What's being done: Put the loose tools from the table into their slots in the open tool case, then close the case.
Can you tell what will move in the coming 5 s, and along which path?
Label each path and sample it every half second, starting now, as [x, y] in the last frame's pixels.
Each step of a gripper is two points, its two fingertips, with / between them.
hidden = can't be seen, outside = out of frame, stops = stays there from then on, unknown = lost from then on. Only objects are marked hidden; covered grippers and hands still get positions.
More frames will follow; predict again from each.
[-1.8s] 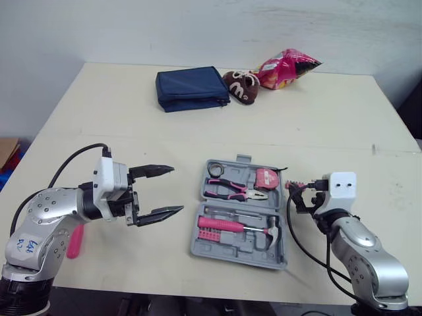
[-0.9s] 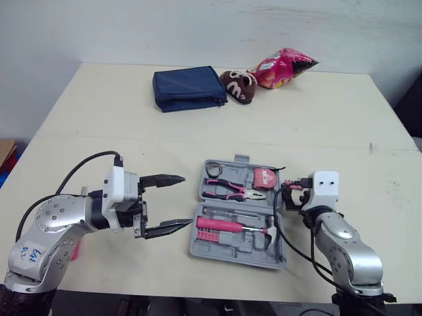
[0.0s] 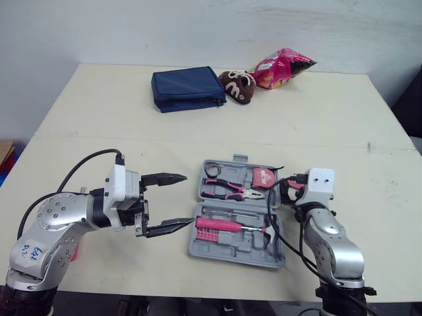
pink screwdriver bit holder: [296, 184] [295, 184] [295, 185] [301, 188] [307, 191] [311, 193] [309, 192] [316, 201] [311, 222] [309, 231] [310, 232]
left gripper: [187, 178]/[196, 219] [191, 180]/[198, 222] [191, 181]/[198, 223] [193, 181]/[199, 223] [195, 182]/[201, 223] [196, 182]/[202, 223] [196, 183]/[202, 224] [198, 186]/[202, 228] [202, 191]/[206, 234] [204, 193]/[208, 236] [205, 194]/[209, 237]
right gripper: [283, 182]/[305, 182] [281, 180]/[304, 182] [284, 182]/[305, 183] [289, 185]/[310, 187] [294, 189]/[316, 190] [297, 192]/[320, 193] [295, 192]/[318, 192] [304, 201]/[327, 201] [299, 221]/[323, 222] [311, 236]/[334, 226] [330, 245]/[345, 219]

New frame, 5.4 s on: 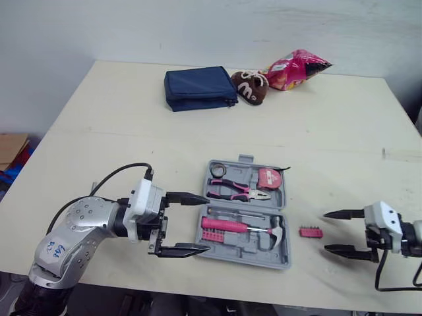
pink screwdriver bit holder: [311, 232] [309, 232] [307, 231] [299, 229] [268, 234] [255, 243] [254, 241] [250, 238] [246, 240] [242, 242] [243, 243]
left gripper: [210, 201]/[211, 248] [209, 202]/[210, 249] [208, 203]/[209, 250] [205, 205]/[205, 251] [197, 207]/[197, 252] [196, 210]/[198, 255] [196, 214]/[200, 259] [195, 217]/[199, 262] [194, 215]/[198, 260] stops
right gripper: [324, 247]/[323, 215] [317, 244]/[316, 219] [310, 241]/[310, 223] [300, 237]/[299, 224] [270, 242]/[269, 228] [256, 250]/[256, 236] [255, 248]/[255, 235] [252, 245]/[252, 232] [248, 246]/[249, 234] [244, 248]/[245, 235] [243, 259]/[242, 229]

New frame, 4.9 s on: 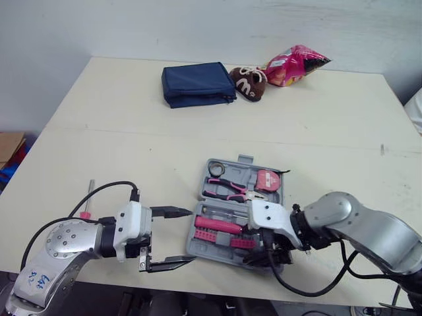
pink-handled screwdriver: [86, 217] [86, 217] [87, 216] [87, 215] [86, 216] [81, 220] [84, 217] [87, 216] [106, 211] [182, 210] [232, 245]
left gripper: [193, 213]/[196, 257] [192, 212]/[196, 256] [189, 209]/[193, 252] [157, 199]/[166, 237] [47, 189]/[70, 211] [7, 209]/[20, 225] [40, 220]/[70, 225] [71, 224]/[99, 223] [100, 215]/[110, 218] [175, 206]/[177, 219] [216, 237]/[217, 249]
right gripper: [243, 261]/[242, 230] [245, 250]/[243, 232] [241, 247]/[242, 244] [261, 233]/[265, 223] [351, 201]/[368, 169] [382, 205]/[405, 176] [310, 205]/[321, 166] [291, 221]/[294, 178] [289, 238]/[291, 192] [306, 251]/[307, 206] [329, 267]/[333, 224]

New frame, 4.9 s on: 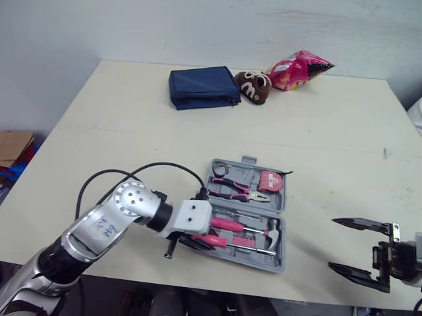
pink-handled screwdriver: [231, 245] [234, 246] [237, 249] [237, 251] [237, 251] [238, 253] [237, 254] [240, 255] [239, 254] [240, 246] [241, 246]
left gripper: [215, 236]/[216, 249] [221, 238]/[221, 251] [230, 235]/[230, 257] [241, 223]/[238, 249] [238, 240]/[238, 252] [232, 241]/[231, 247] [207, 209]/[207, 214] [201, 199]/[200, 201] [212, 198]/[210, 201] [209, 196]/[208, 199] [178, 177]/[189, 193]
right gripper: [328, 263]/[331, 220] [336, 283]/[341, 239] [339, 295]/[347, 252] [338, 294]/[346, 253] [334, 291]/[342, 252] [322, 278]/[330, 240] [298, 231]/[308, 206] [283, 213]/[283, 210] [292, 223]/[293, 220] [277, 209]/[278, 205] [300, 215]/[311, 199]

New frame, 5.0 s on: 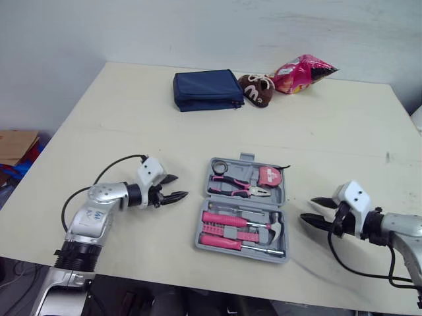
grey plastic tool case: [244, 211] [243, 210] [243, 209] [247, 203] [253, 196] [257, 194] [253, 207] [254, 210] [259, 209] [262, 203] [262, 203]
pink screwdriver bit holder: [248, 236] [248, 236] [247, 236] [250, 229] [254, 221] [256, 214] hidden hidden hidden hidden hidden
pink-handled screwdriver: [241, 246] [240, 246] [240, 246] [243, 239] [247, 230] [250, 223] hidden hidden hidden hidden hidden
left gripper: [178, 177]/[189, 193] [192, 176]/[201, 188] [207, 175]/[213, 183] [212, 171]/[216, 177] [214, 166]/[216, 171] [209, 162]/[211, 168] [176, 158]/[183, 173] [213, 163]/[213, 167] [224, 183]/[224, 187] [228, 197]/[228, 199] [272, 198]/[271, 201]
right gripper: [300, 215]/[311, 199] [290, 204]/[298, 193] [280, 193]/[285, 188] [284, 188]/[289, 184] [292, 185]/[298, 180] [300, 191]/[309, 184] [309, 237]/[325, 218] [289, 248]/[290, 244] [282, 238]/[283, 235] [291, 214]/[292, 211] [300, 229]/[301, 226]

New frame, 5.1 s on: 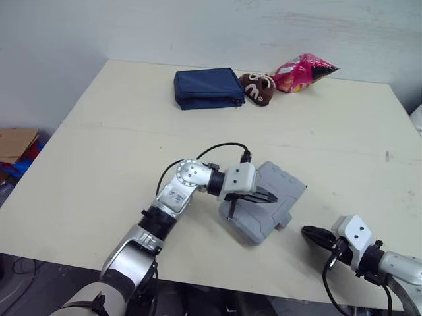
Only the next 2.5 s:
grey plastic tool case: [262, 203] [262, 203] [260, 203] [256, 202] stops
left gripper: [278, 198]/[277, 201] [278, 202]/[277, 204] [276, 203]/[276, 205] [274, 202]/[273, 205] [271, 202]/[270, 205] [246, 186]/[245, 191]
right gripper: [301, 231]/[303, 228] [287, 227]/[288, 224] [280, 224]/[281, 221] [276, 221]/[277, 218] [271, 219]/[273, 215] [298, 218]/[300, 215]

